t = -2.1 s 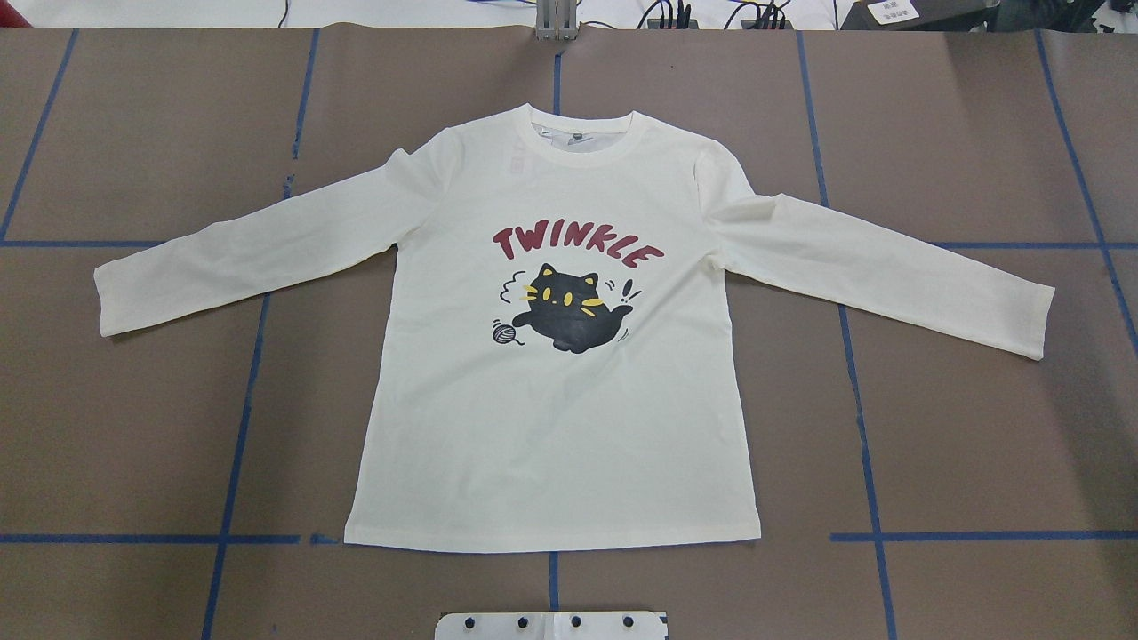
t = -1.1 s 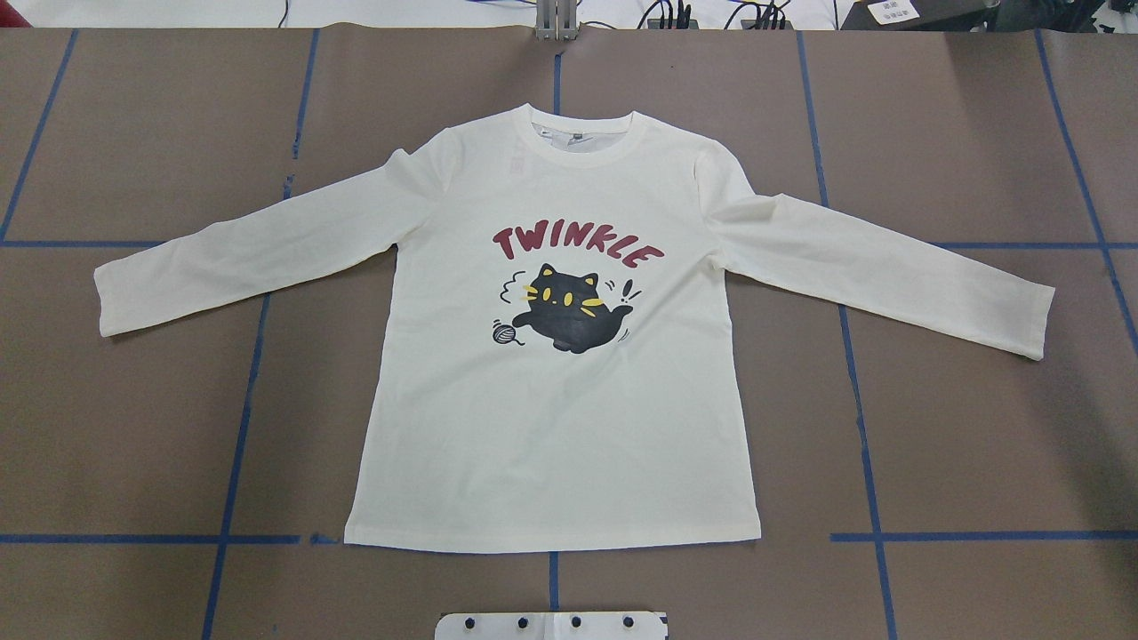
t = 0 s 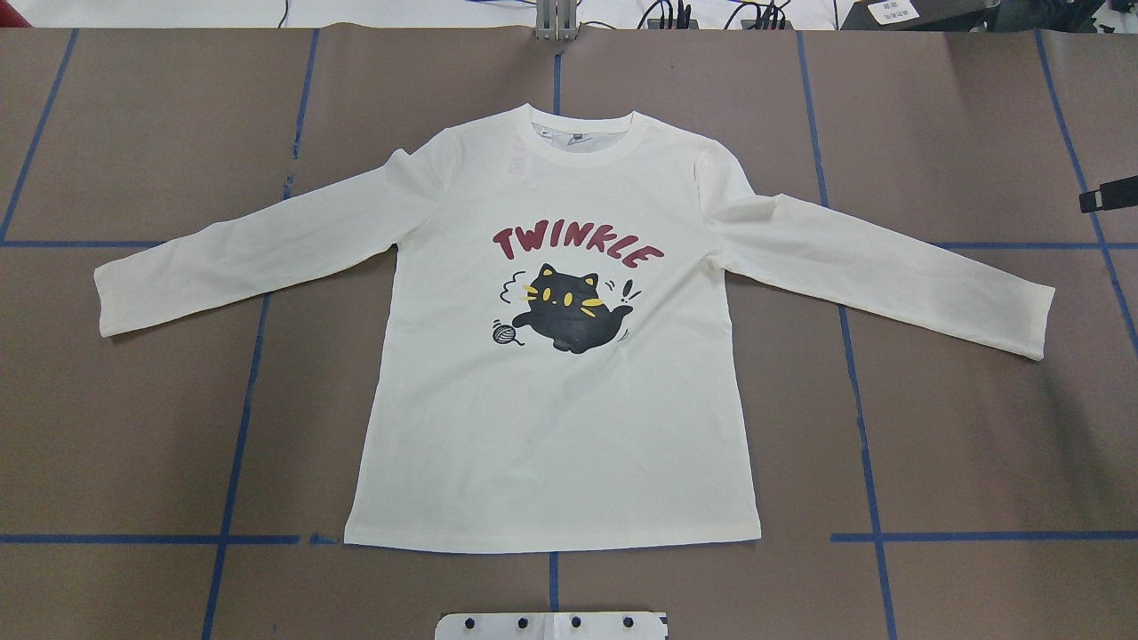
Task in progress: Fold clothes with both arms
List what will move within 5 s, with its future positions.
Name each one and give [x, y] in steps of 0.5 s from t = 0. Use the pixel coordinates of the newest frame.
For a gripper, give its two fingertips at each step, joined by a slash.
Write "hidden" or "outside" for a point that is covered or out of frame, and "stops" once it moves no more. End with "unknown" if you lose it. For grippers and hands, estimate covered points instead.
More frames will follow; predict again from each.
white long-sleeve cat shirt: [562, 327] [562, 327] [562, 327] [562, 327] [562, 327] [562, 327] [562, 327] [562, 325] [550, 326] [531, 327] [523, 327]
robot's right gripper: [1085, 204]/outside [1050, 254]/[1096, 251] [1047, 278]/[1085, 274] [1025, 285]/[1058, 280] [1027, 291]/[1058, 287] [1031, 291]/[1051, 288] [1026, 277]/[1027, 277] [991, 227]/[992, 227] [892, 145]/[893, 145] [674, 101]/[675, 101] [523, 128]/[524, 128]

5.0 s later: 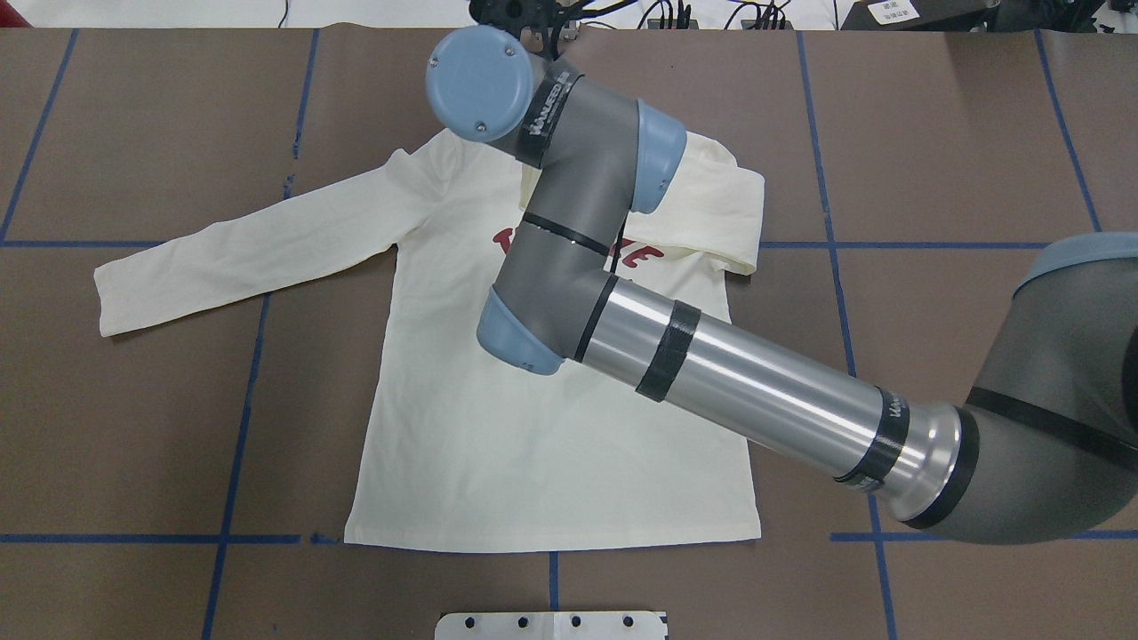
robot's left gripper: outside outside outside outside outside outside [7, 276]/[60, 313] [66, 302]/[113, 334] [90, 298]/[134, 328] stops
robot's right gripper: [529, 124]/[530, 124] [448, 163]/[449, 163] [404, 163]/[414, 165] [388, 123]/[453, 134] [504, 46]/[582, 50] [748, 17]/[822, 3] [907, 53]/[977, 32] [922, 61]/[992, 39] stops

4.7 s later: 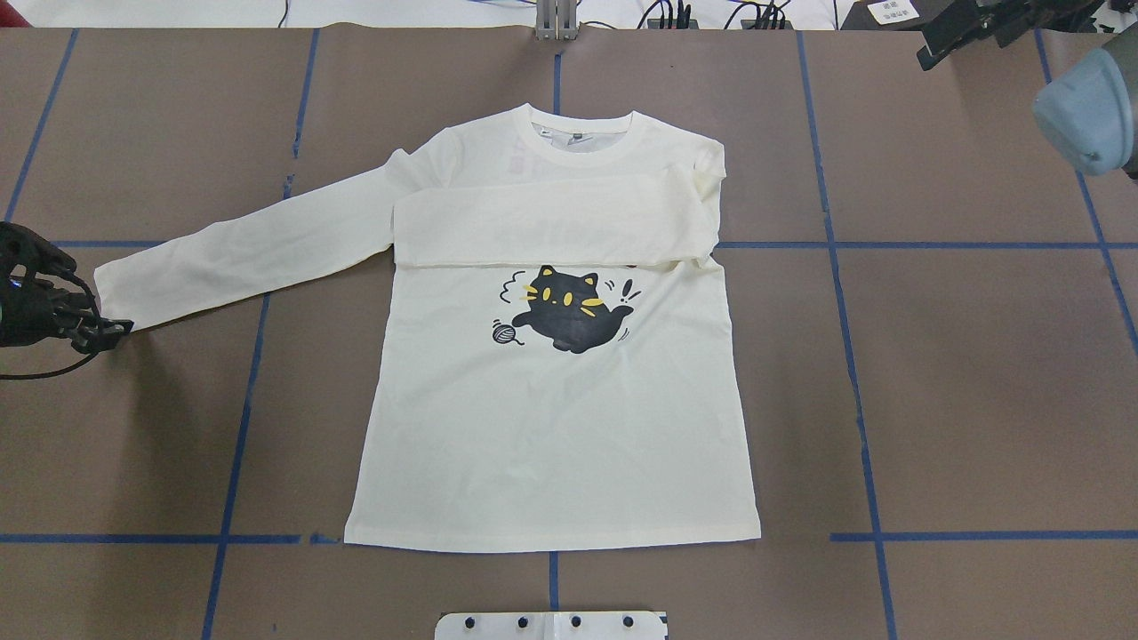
white long-sleeve cat shirt: [516, 329] [516, 329] [516, 329] [516, 329] [516, 329] [516, 329] [516, 329] [524, 328] [537, 329] [549, 334] [556, 337]
robot's left gripper: [94, 303]/[130, 328] [91, 305]/[128, 330] [87, 308]/[123, 333] [87, 308]/[123, 333] [94, 313]/[125, 334] [107, 321]/[118, 328] [121, 318]/[122, 319] [180, 247]/[181, 248] [301, 134]/[303, 134] [481, 77]/[483, 77] [627, 154]/[628, 155]
robot's right gripper: [923, 63]/[994, 41] [922, 64]/[994, 42] [922, 64]/[993, 43] [921, 65]/[992, 44] [923, 67]/[994, 45] [923, 67]/[994, 45] [923, 67]/[994, 46] [926, 73]/[997, 51] [929, 77]/[999, 56] stops

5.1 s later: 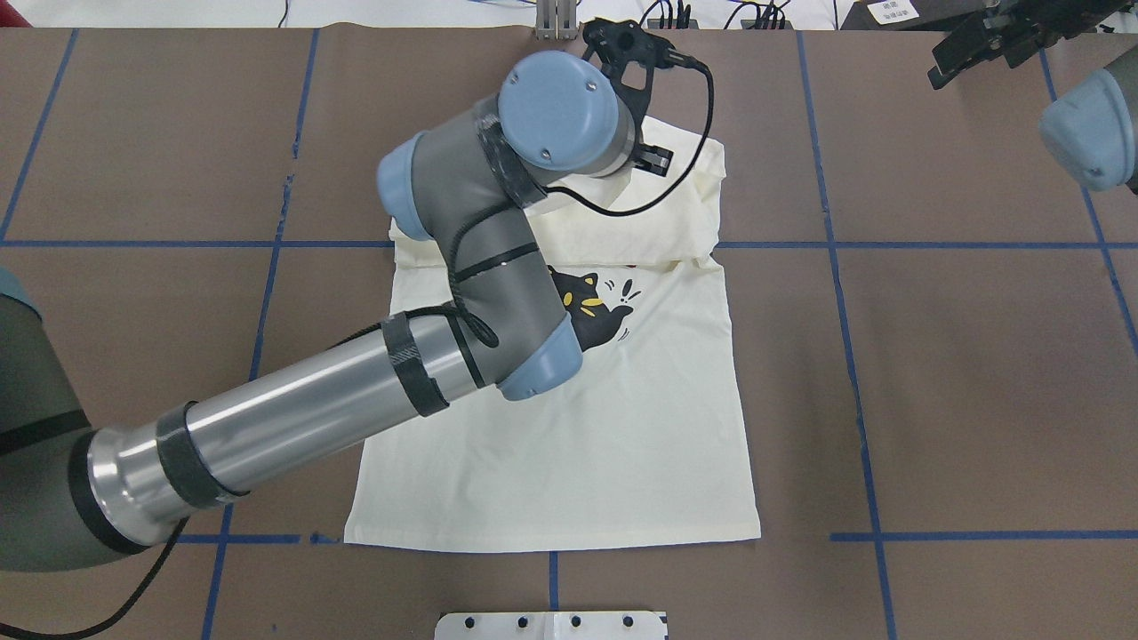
robot's left gripper: [644, 169]/[645, 169] [682, 197]/[683, 197] [688, 193]/[729, 207] [647, 174]/[715, 193] [413, 112]/[471, 145] [237, 97]/[287, 142] [202, 116]/[249, 161] stops
robot's right gripper: [934, 82]/[1005, 62] [935, 82]/[1006, 62] [934, 84]/[1004, 64] [887, 106]/[955, 83] [759, 128]/[828, 106] [623, 167]/[685, 146] [592, 228]/[638, 206] [598, 246]/[628, 226] [605, 254]/[631, 235] [611, 257]/[634, 241] [624, 250]/[628, 248]

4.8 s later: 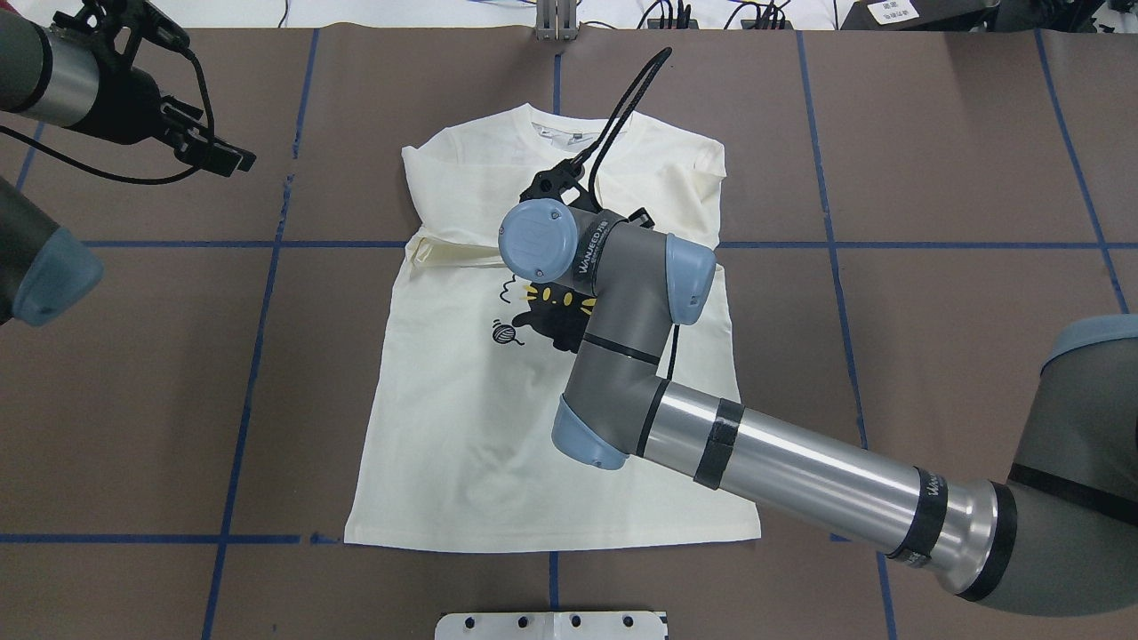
robot's left gripper: [203, 120]/[251, 162] [204, 120]/[253, 162] [205, 119]/[253, 161] [205, 118]/[254, 160] [204, 118]/[253, 159] [190, 149]/[248, 174] [244, 269]/[307, 276] [327, 408]/[369, 400] [328, 489]/[368, 482] [332, 503]/[364, 497] [338, 515]/[370, 509]
robot's right gripper: [618, 255]/[633, 244] [635, 228]/[636, 227] [685, 185]/[687, 185] [708, 174]/[716, 167] [675, 171]/[717, 147] [673, 199]/[740, 189] [698, 341]/[768, 352] [719, 415]/[783, 438] stops

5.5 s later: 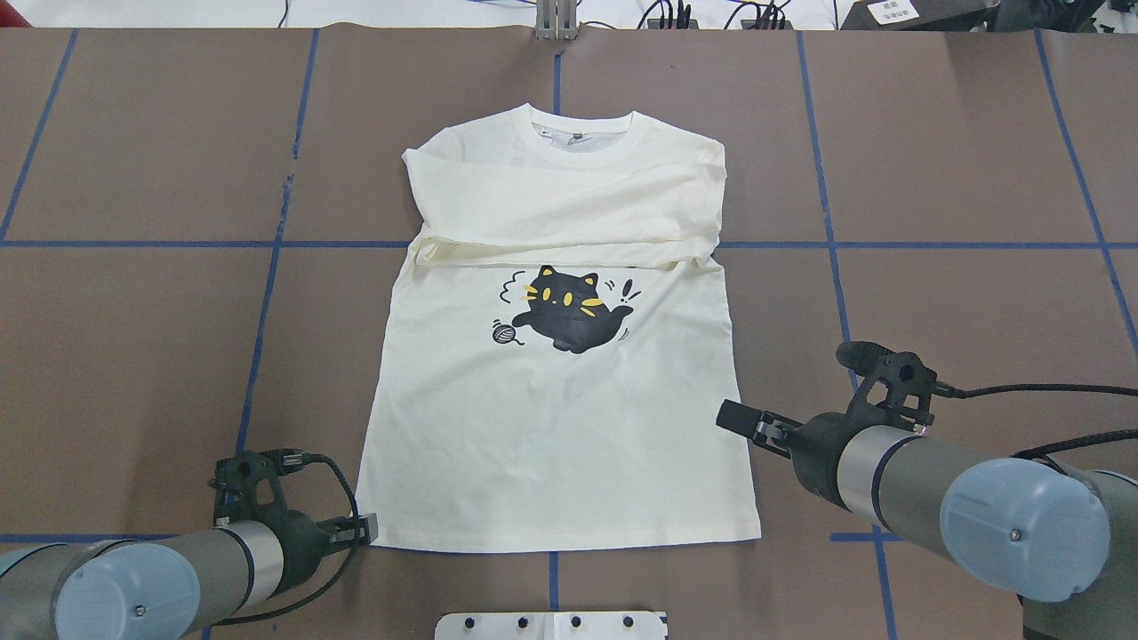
robot's left gripper: [344, 525]/[376, 520] [347, 526]/[374, 522] [345, 526]/[370, 522] [347, 527]/[368, 524] [361, 527]/[362, 526] [372, 521]/[374, 521] [370, 506]/[371, 506] stops
robot's right gripper: [722, 412]/[786, 438] [722, 412]/[786, 438] [722, 413]/[786, 438] [722, 414]/[785, 439] [720, 422]/[780, 449] [730, 458]/[775, 481] [732, 501]/[780, 522] [735, 523]/[774, 540] [734, 529]/[769, 544] [750, 537]/[752, 537] [752, 526]/[753, 526]

